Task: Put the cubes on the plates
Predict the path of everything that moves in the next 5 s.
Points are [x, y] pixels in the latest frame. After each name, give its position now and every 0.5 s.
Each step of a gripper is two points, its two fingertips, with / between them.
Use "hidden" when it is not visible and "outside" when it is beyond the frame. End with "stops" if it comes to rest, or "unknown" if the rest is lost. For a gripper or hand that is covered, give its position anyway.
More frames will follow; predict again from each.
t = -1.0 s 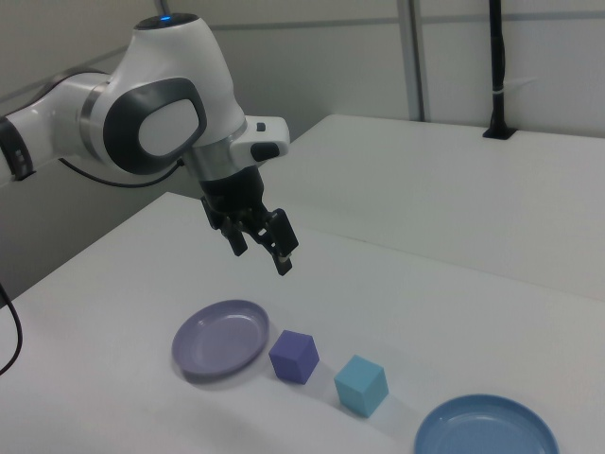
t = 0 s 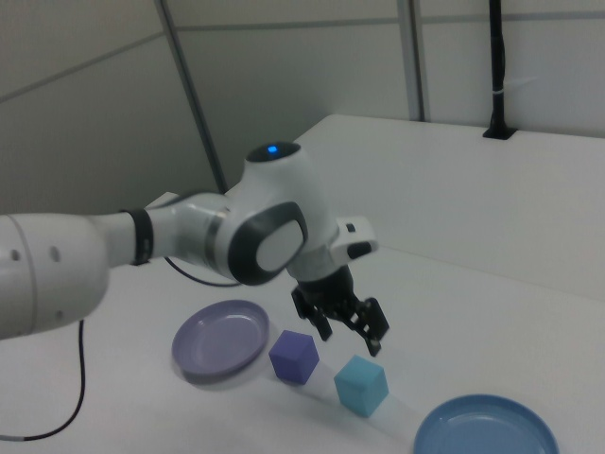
light blue cube: [361, 386] [361, 385] [360, 385] [360, 385] [359, 386] [374, 378] [392, 367] [429, 399] [472, 442] [478, 444] [484, 446]
gripper: [374, 351]/[329, 338] [394, 379]/[351, 368] [391, 381]/[347, 370] [388, 384]/[345, 370] [385, 387]/[342, 373] [376, 401]/[339, 389] [387, 383]/[361, 373] outside/[447, 436] [501, 452]/[452, 421] [394, 360]/[347, 341] [316, 345]/[273, 332]

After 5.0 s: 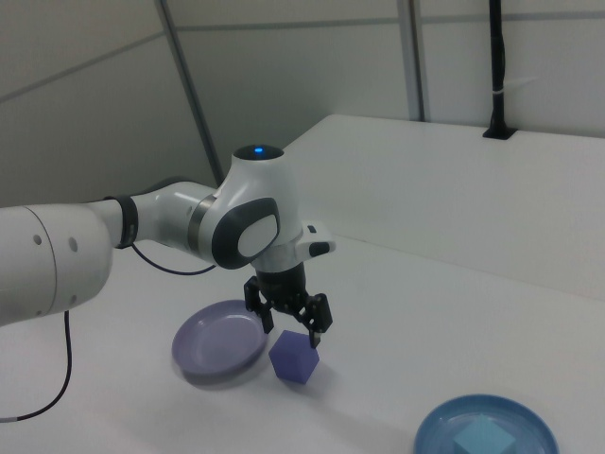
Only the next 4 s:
purple cube: [294, 357] [294, 357] [290, 353] [281, 347] [265, 342] [249, 336] [239, 333] stops
gripper: [316, 345]/[273, 332] [313, 357]/[273, 344] [310, 360]/[276, 350] [285, 342]/[259, 335] [225, 315]/[203, 311] [233, 327]/[212, 322] [243, 294]/[209, 287] [280, 288]/[241, 275] [287, 287]/[248, 269]

